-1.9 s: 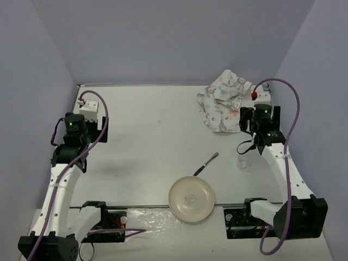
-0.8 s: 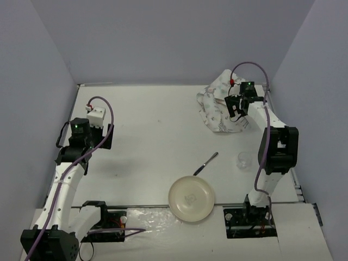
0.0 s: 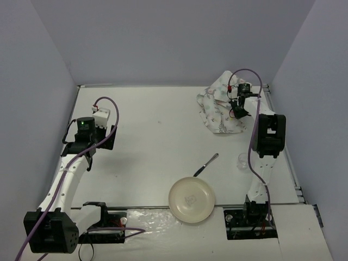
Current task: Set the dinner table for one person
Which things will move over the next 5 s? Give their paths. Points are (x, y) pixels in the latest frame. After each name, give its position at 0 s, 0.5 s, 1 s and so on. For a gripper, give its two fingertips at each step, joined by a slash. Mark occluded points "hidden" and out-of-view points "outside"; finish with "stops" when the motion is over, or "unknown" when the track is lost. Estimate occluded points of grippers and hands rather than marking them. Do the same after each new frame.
animal-print cloth placemat: (224, 104) (220, 108) (194, 122) (164, 122) (157, 125) (161, 128) (160, 127) (160, 130) (161, 137) stops
robot's left gripper: (89, 135)/(110, 139) (87, 132)/(109, 137) (85, 128)/(107, 133) (88, 127)/(109, 132) (105, 112)/(124, 120) (121, 109)/(136, 117) (130, 101)/(144, 109) (136, 115)/(145, 123) (133, 117)/(143, 127) (135, 112)/(145, 122) (138, 119)/(139, 121)
robot's right gripper: (237, 117)/(238, 117) (243, 71)/(243, 70) (188, 85)/(188, 84) (184, 73)/(185, 72) (190, 106)/(198, 96) (200, 117)/(212, 103) (204, 124)/(216, 111) stops

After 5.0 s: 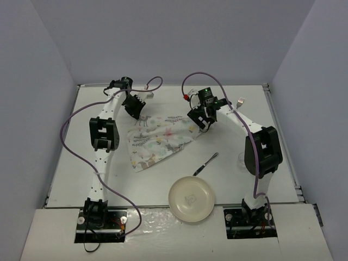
animal-print cloth placemat: (161, 138) (158, 132) (150, 119) (157, 125) (153, 129) (147, 130) (145, 128) (156, 103) (158, 105) (163, 132) (166, 137)
robot's left gripper: (138, 119)/(139, 121) (131, 120)/(132, 121) (129, 90)/(130, 90) (132, 118)/(133, 119) (128, 118)/(129, 119) (120, 111)/(121, 112) (115, 105)/(116, 106) (96, 88)/(98, 89) (83, 87)/(85, 88) (94, 110)/(96, 111) (103, 111)/(104, 111)
robot's right gripper: (202, 124)/(214, 110) (204, 123)/(217, 109) (203, 120)/(217, 108) (172, 119)/(182, 104) (167, 127)/(173, 116) (194, 120)/(196, 116) (203, 116)/(203, 116) (217, 86)/(218, 85) (229, 87)/(229, 87) (236, 104)/(237, 103) (224, 107)/(225, 107)

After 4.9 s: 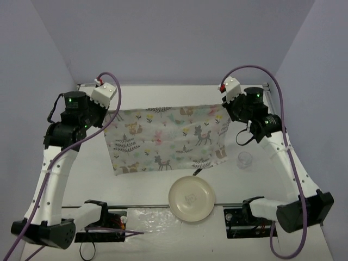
animal-print cloth placemat: (166, 139) (167, 128) (166, 129) stops
beige round plate: (191, 199) (191, 199) (191, 199) (191, 199) (191, 199) (191, 199) (191, 199) (191, 199) (191, 199) (191, 197) (190, 190)
robot's left gripper: (101, 112)/(102, 113) (108, 100)/(111, 102) (99, 82)/(117, 90) (112, 113)/(127, 125) (154, 152)/(159, 168) (169, 162)/(172, 177) (171, 161)/(174, 176) (174, 159)/(177, 174) (177, 176)/(178, 190) (179, 180)/(181, 192) (186, 187)/(187, 188)
robot's right gripper: (227, 107)/(228, 106) (212, 101)/(217, 97) (210, 98)/(225, 87) (221, 119)/(236, 106) (232, 122)/(251, 111) (241, 118)/(261, 112) (251, 116)/(272, 112) (251, 117)/(272, 113) (256, 116)/(278, 113) (256, 117)/(278, 115) (255, 121)/(277, 118)

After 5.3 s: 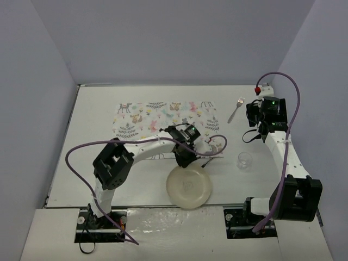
beige round plate: (189, 186) (170, 108) (169, 117) (168, 125) (168, 127) stops
clear drinking glass: (244, 160) (244, 160) (244, 160) (244, 160) (244, 160) (244, 160) (244, 160) (244, 160) (241, 160) (254, 130) (235, 111)
robot's left gripper: (184, 164)/(184, 165) (149, 91)/(151, 92) (160, 112)/(161, 112) (155, 117)/(156, 118) (155, 121)/(156, 122) (149, 121)/(159, 126) (129, 113)/(142, 120) (121, 136)/(133, 143) stops
robot's right gripper: (257, 119)/(279, 116) (258, 118)/(280, 115) (258, 119)/(280, 117) (257, 121)/(279, 118) (256, 122)/(277, 119) (256, 121)/(278, 119) (253, 139)/(274, 131) (246, 159)/(263, 149) (241, 165)/(251, 160) (253, 142)/(256, 141) (232, 99)/(235, 97)

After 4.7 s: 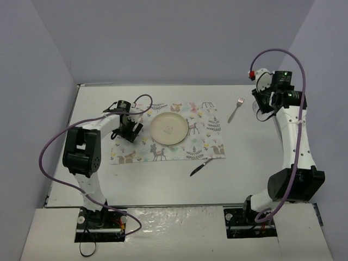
clear drinking glass: (260, 108) (219, 113) (210, 109) stops
robot's right gripper: (260, 107)/(263, 106) (217, 115)/(219, 113) (209, 109)/(211, 107) (207, 114)/(210, 112) (203, 116)/(216, 107) (211, 89)/(229, 81) (226, 100)/(244, 100) (230, 105)/(247, 106) (232, 108)/(246, 110) (237, 109)/(238, 109) (238, 111)/(239, 111)

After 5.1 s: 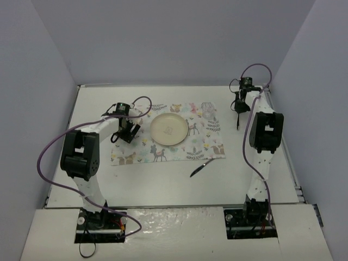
silver fork: (239, 116) (236, 87) (219, 120) (206, 135) (199, 130) (195, 130) stops
robot's left gripper: (116, 133)/(128, 140) (114, 131)/(127, 138) (103, 121)/(118, 128) (99, 120)/(115, 126) (98, 121)/(114, 127) (98, 121)/(113, 127) (99, 123)/(114, 129) (101, 122)/(116, 128) (137, 122)/(146, 135) (178, 142)/(183, 156) (195, 152)/(199, 166)
robot's right gripper: (238, 112)/(239, 112) (238, 76)/(239, 76) (206, 132)/(207, 131) (199, 131)/(200, 131) (195, 127)/(196, 127) (193, 125)/(194, 125) (192, 124)/(199, 124) (187, 119)/(201, 117) (210, 88)/(230, 83) (244, 109)/(263, 108) (246, 120)/(266, 118)

